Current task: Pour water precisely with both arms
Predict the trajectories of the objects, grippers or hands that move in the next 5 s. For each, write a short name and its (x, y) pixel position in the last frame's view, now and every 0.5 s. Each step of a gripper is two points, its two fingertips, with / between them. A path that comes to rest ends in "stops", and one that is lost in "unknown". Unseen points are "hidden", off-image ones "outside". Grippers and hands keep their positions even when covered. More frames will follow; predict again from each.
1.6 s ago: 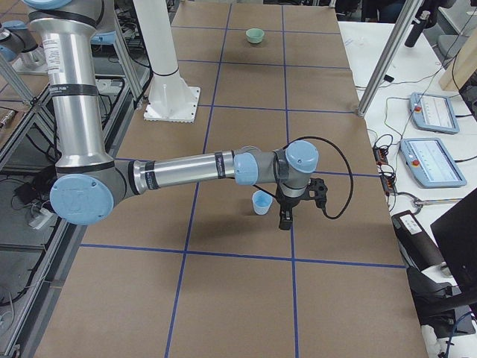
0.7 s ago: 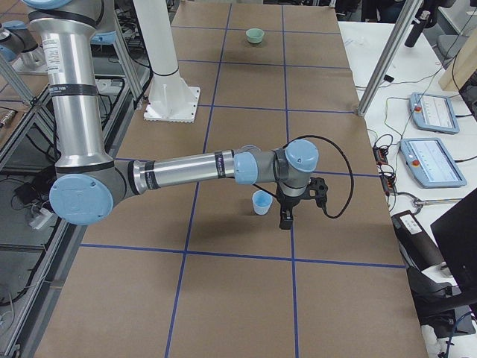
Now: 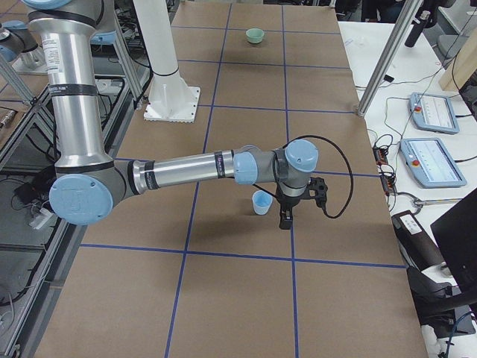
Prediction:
pale green bowl: (255, 36) (255, 36) (255, 36) (255, 36) (255, 36) (255, 36) (255, 36) (255, 36) (256, 37) (256, 37) (264, 40)
robot's left gripper: outside/(272, 1) outside/(272, 1) outside/(272, 1) outside/(271, 4) (268, 12)/(268, 18) (262, 21)/(262, 27) (258, 25)/(258, 32) (256, 28)/(256, 33) (255, 31)/(255, 33) (256, 32)/(256, 33) (265, 33)/(265, 33)

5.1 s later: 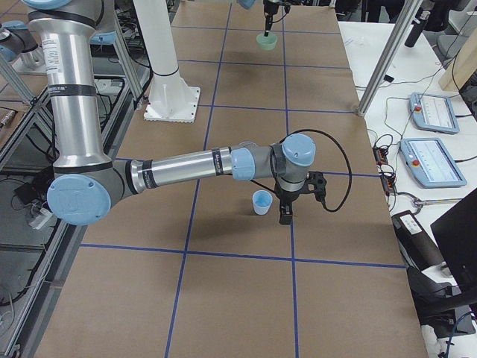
pale green bowl: (267, 41) (265, 70) (262, 92) (259, 98) (259, 101) stops
robot's left gripper: (265, 37)/(265, 38) (260, 69)/(260, 70) (260, 86)/(260, 87) (258, 93)/(258, 93) (258, 94)/(258, 94) (258, 92)/(258, 95) (263, 71)/(265, 78) (265, 59)/(268, 65) stops
robot's right gripper: (281, 198)/(283, 221) (280, 199)/(282, 223) (280, 199)/(283, 223) (280, 199)/(283, 223) (280, 200)/(283, 223) (280, 200)/(283, 223) (281, 191)/(287, 214) (262, 181)/(271, 202) (252, 175)/(261, 196) (247, 188)/(257, 208) (245, 192)/(255, 211)

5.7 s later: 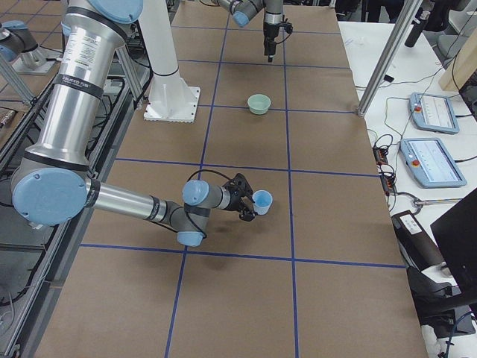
light blue cup: (262, 202) (262, 202) (262, 202) (262, 202) (263, 201) (271, 182) (271, 160) (265, 135) (259, 111) (257, 99) (258, 96)
robot's left gripper: (266, 57)/(269, 63) (266, 56)/(270, 62) (267, 56)/(270, 61) (267, 55)/(270, 61) (267, 55)/(270, 60) (269, 52)/(273, 57) (274, 49)/(278, 54) (283, 40)/(284, 47) (286, 35)/(285, 41) stops
robot's right gripper: (246, 196)/(256, 213) (251, 197)/(261, 214) (255, 194)/(266, 212) (258, 193)/(268, 210) (260, 195)/(268, 208) (266, 180)/(273, 192) (278, 149)/(285, 160) (271, 119)/(279, 127) (258, 101)/(265, 105) (255, 96)/(263, 96) (254, 96)/(263, 94)

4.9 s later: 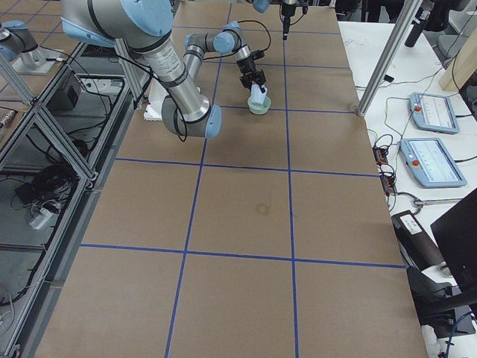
light blue cup: (258, 95) (257, 97) (257, 97) (257, 97) (257, 96) (257, 96) (263, 115) (269, 134) (270, 155) (266, 179) (265, 191)
robot's right gripper: (254, 96)/(263, 94) (253, 99)/(262, 95) (253, 99)/(262, 94) (253, 101)/(263, 96) (253, 99)/(263, 95) (253, 95)/(262, 93) (259, 95)/(266, 99) (267, 119)/(274, 127) (269, 153)/(275, 165) (263, 173)/(270, 185) (262, 184)/(269, 197)

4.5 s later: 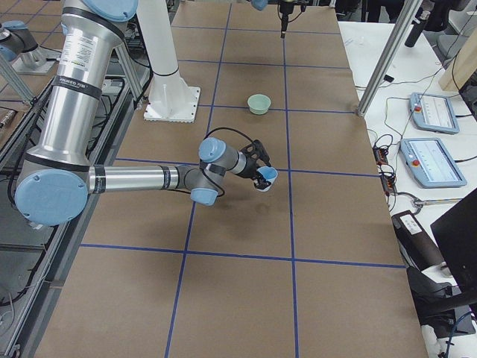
light blue cup: (266, 178) (265, 190) (265, 194) (265, 197) (265, 200) (264, 202) stops
robot's left gripper: (282, 34)/(282, 39) (281, 32)/(281, 38) (281, 33)/(281, 38) (281, 33)/(281, 38) (281, 33)/(281, 38) (281, 33)/(281, 38) (281, 32)/(281, 38) (281, 32)/(281, 37) (281, 33)/(282, 38) (274, 53)/(275, 60) (266, 75)/(266, 84)
robot's right gripper: (263, 171)/(270, 184) (262, 183)/(269, 196) (262, 191)/(269, 204) (262, 191)/(269, 207) (263, 193)/(269, 209) (262, 193)/(269, 210) (261, 192)/(269, 211) (262, 187)/(270, 206) (268, 188)/(275, 209) (284, 194)/(293, 215) (288, 197)/(298, 219)

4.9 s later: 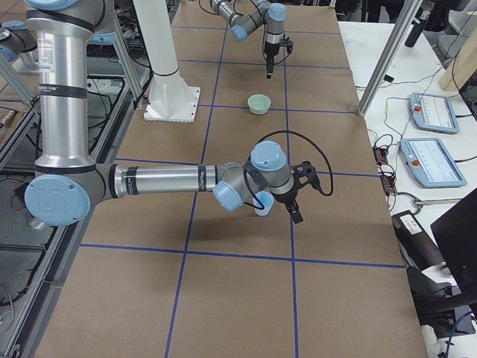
pale green bowl: (259, 104) (259, 104) (259, 103) (263, 95) (267, 87) (268, 73) (266, 54) (265, 49) (264, 44) stops
robot's left gripper: (268, 71)/(268, 79) (263, 84)/(264, 92) (259, 89)/(260, 98) (257, 95)/(258, 98) (262, 92)/(262, 92) (267, 67)/(267, 67) (266, 44)/(266, 44) (266, 36)/(266, 36) (265, 35)/(265, 35) (264, 35)/(264, 35) (269, 25)/(269, 30)
robot's right gripper: (289, 197)/(299, 219) (287, 191)/(298, 214) (286, 190)/(297, 213) (287, 189)/(297, 212) (290, 185)/(299, 208) (290, 185)/(299, 207) (287, 188)/(295, 211) stops

